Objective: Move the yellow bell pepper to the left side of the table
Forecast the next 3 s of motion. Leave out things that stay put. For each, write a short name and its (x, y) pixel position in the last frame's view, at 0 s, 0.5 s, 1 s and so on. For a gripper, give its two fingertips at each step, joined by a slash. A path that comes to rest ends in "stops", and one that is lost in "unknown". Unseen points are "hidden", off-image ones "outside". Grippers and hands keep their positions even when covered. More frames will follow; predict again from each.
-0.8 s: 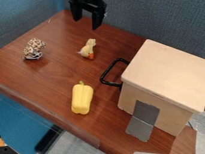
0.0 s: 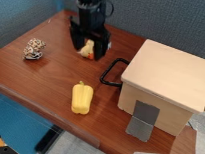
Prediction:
yellow bell pepper: (82, 98) (82, 98) (82, 98) (82, 98) (79, 95) (73, 86) (61, 73)
black robot gripper: (78, 50)/(97, 60) (72, 64)/(93, 74) (67, 77)/(90, 88) (62, 90)/(86, 101) (62, 94)/(85, 104) (60, 91)/(81, 100) (49, 78)/(70, 86)

